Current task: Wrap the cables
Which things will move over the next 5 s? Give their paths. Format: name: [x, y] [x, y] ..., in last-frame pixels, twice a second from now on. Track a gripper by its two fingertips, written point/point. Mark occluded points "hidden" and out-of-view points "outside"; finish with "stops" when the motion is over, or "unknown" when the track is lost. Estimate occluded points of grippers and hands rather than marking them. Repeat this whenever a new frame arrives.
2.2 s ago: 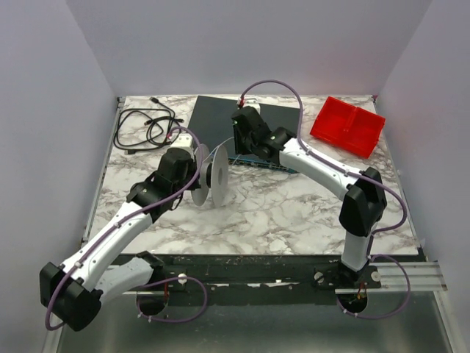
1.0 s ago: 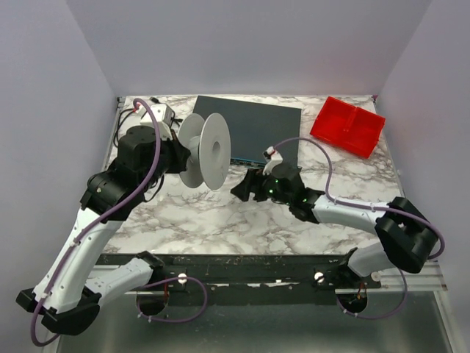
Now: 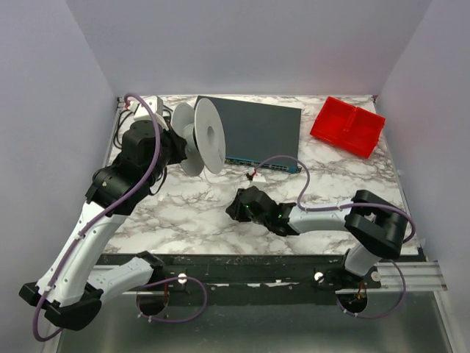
white cable spool: [198, 137] [194, 136] [192, 138] [209, 160] [219, 168] [211, 148] [199, 125] [194, 120] [192, 121] [193, 125] [197, 131]
thin white wire: [213, 180] [218, 167] [228, 147] [236, 124] [241, 124] [240, 144] [230, 149] [223, 155] [218, 161] [217, 181] [225, 204]
robot's left gripper: [183, 140]/[183, 140] [175, 131]/[175, 131] [177, 140]/[177, 140] [195, 157]/[195, 157] [204, 167]/[204, 167] [196, 151]/[196, 151] [183, 130]/[183, 130] [181, 125]/[181, 125] [179, 126]/[179, 126] [181, 130]/[181, 130] [184, 134]/[184, 134]
robot's right gripper: [228, 209]/[230, 209] [232, 207]/[232, 207] [253, 148]/[253, 148] [244, 104]/[244, 104] [246, 101]/[246, 101] [242, 139]/[242, 139] [227, 155]/[227, 155] [213, 167]/[213, 167] [207, 176]/[207, 176] [205, 193]/[204, 193] [211, 197]/[210, 196]

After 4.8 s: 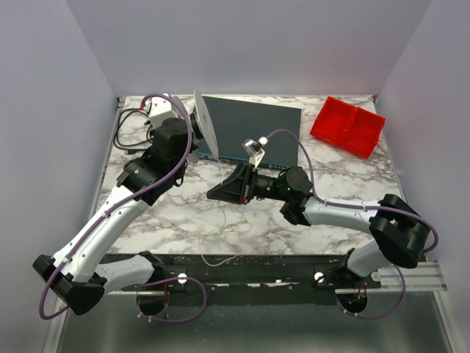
white cable spool: [195, 128] [200, 136] [212, 153] [224, 167] [228, 169] [227, 160] [227, 151] [225, 140] [223, 135] [218, 131] [217, 128]
thin white wire: [222, 207] [230, 199] [237, 175] [246, 159] [250, 155] [250, 159] [250, 163] [245, 165] [239, 160] [242, 158] [242, 158]
robot's left gripper: [183, 131]/[183, 131] [186, 138]/[186, 138] [200, 151]/[200, 151] [212, 165]/[212, 165] [215, 170]/[215, 170] [216, 161]/[216, 161] [213, 148]/[213, 148] [209, 137]/[209, 137] [205, 134]/[205, 134] [201, 129]/[201, 129] [201, 127]/[201, 127]
robot's right gripper: [209, 195]/[208, 194] [213, 192]/[213, 191] [224, 163]/[224, 163] [233, 138]/[234, 138] [244, 142]/[247, 141] [258, 143]/[268, 141] [260, 160]/[269, 160] [244, 178]/[256, 176] [234, 167]/[249, 167] [233, 178]/[247, 177] [236, 189]/[246, 189]

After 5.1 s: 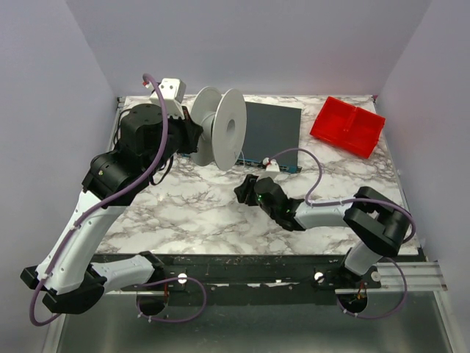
white cable spool: [217, 128] [216, 127] [213, 128] [209, 128] [212, 136] [221, 145] [228, 151] [227, 139] [227, 126] [224, 119] [226, 119]
thin white wire: [242, 158] [239, 159] [236, 155] [233, 150] [236, 145] [244, 141] [252, 138] [254, 141] [248, 150] stops
robot's left gripper: [200, 127]/[200, 127] [199, 127]/[199, 127] [185, 116]/[185, 116] [182, 116]/[182, 116] [199, 138]/[199, 138] [211, 150]/[211, 150] [212, 151]/[212, 151] [209, 137]/[209, 137] [208, 126]/[208, 126] [207, 121]/[207, 121] [209, 122]/[209, 122]
robot's right gripper: [236, 189]/[246, 189] [234, 185]/[235, 185] [231, 197]/[231, 197] [231, 190]/[231, 190] [254, 133]/[254, 133] [261, 109]/[261, 109] [261, 140]/[261, 140] [248, 150]/[254, 149] [240, 145]/[247, 146] [243, 156]/[250, 157] [245, 158]/[253, 158]

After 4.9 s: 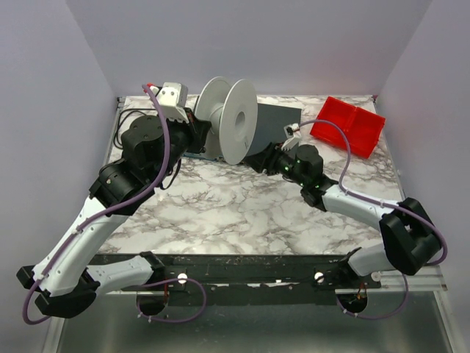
white cable spool: [225, 120] [227, 117] [231, 110] [239, 103] [239, 101] [238, 99] [226, 94] [214, 96] [220, 115] [227, 132] [230, 138]
thin white wire: [246, 149] [248, 146] hidden hidden hidden hidden [231, 143] [224, 141] [232, 134] [240, 126] [245, 122]
robot's left gripper: [209, 122]/[209, 122] [209, 119]/[209, 119] [214, 114]/[214, 114] [221, 107]/[221, 107] [222, 106]/[222, 106] [220, 104]/[220, 104] [211, 94]/[211, 94] [200, 98]/[200, 98] [204, 115]/[204, 115] [214, 128]/[214, 128] [219, 135]/[219, 135]
robot's right gripper: [244, 158]/[252, 158] [246, 158]/[254, 157] [235, 161]/[245, 159] [231, 148]/[242, 146] [227, 128]/[239, 128] [224, 121]/[231, 122] [214, 153]/[214, 153] [216, 160]/[216, 160] [229, 146]/[229, 146] [247, 121]/[247, 121] [252, 121]/[252, 121]

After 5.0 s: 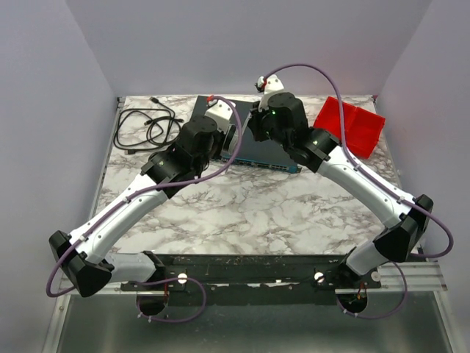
white cable spool: [230, 138] [227, 143] [227, 145] [228, 145] [224, 150] [229, 154] [231, 154] [234, 158] [236, 172] [239, 181] [242, 175]
thin white wire: [245, 122] [243, 128] [242, 131] [246, 135] [249, 143] [254, 141] [255, 142] [255, 146] [261, 155] [267, 163] [267, 168]
robot's left gripper: [219, 135]/[219, 135] [213, 138]/[213, 138] [213, 141]/[213, 141] [218, 147]/[218, 147] [219, 153]/[219, 153] [224, 152]/[224, 152] [224, 152]/[224, 152] [226, 157]/[226, 157] [229, 166]/[229, 166] [232, 174]/[232, 174] [234, 166]/[234, 166]
robot's right gripper: [252, 121]/[252, 121] [248, 126]/[248, 126] [246, 129]/[246, 128] [253, 134]/[254, 134] [256, 148]/[256, 148] [261, 140]/[262, 140] [260, 138]/[260, 138] [258, 144]/[258, 144] [273, 143]/[276, 143] [277, 145]/[281, 145] [285, 158]/[292, 159]

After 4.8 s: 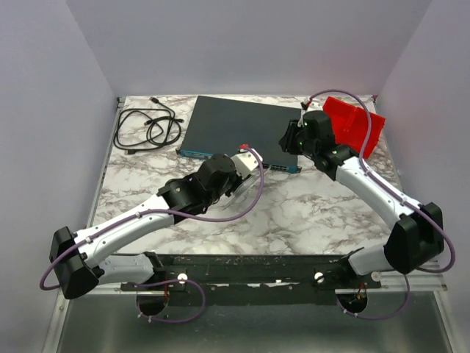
white cable spool: [241, 182] [245, 165] [245, 152] [244, 147] [243, 145] [243, 144] [241, 142] [244, 137] [248, 132] [245, 138] [245, 155]
thin white wire: [268, 167] [264, 168] [263, 161] [261, 156] [260, 154] [259, 153] [256, 153] [253, 158] [250, 162] [249, 163] [254, 163]
robot's left gripper: [235, 172]/[235, 172] [235, 154]/[235, 154] [234, 141]/[234, 141] [233, 138]/[233, 138] [232, 134]/[232, 134] [231, 134]/[231, 134] [229, 133]/[229, 133] [225, 124]/[225, 124] [235, 127]/[235, 127] [230, 126]/[230, 126] [234, 150]/[234, 150]
robot's right gripper: [281, 141]/[288, 142] [275, 179]/[281, 181] [251, 187]/[257, 187] [244, 181]/[251, 181] [237, 185]/[245, 185] [233, 182]/[241, 182] [236, 185]/[236, 185] [240, 184]/[240, 184] [237, 184]/[237, 184] [236, 195]/[236, 195] [246, 166]/[246, 166]

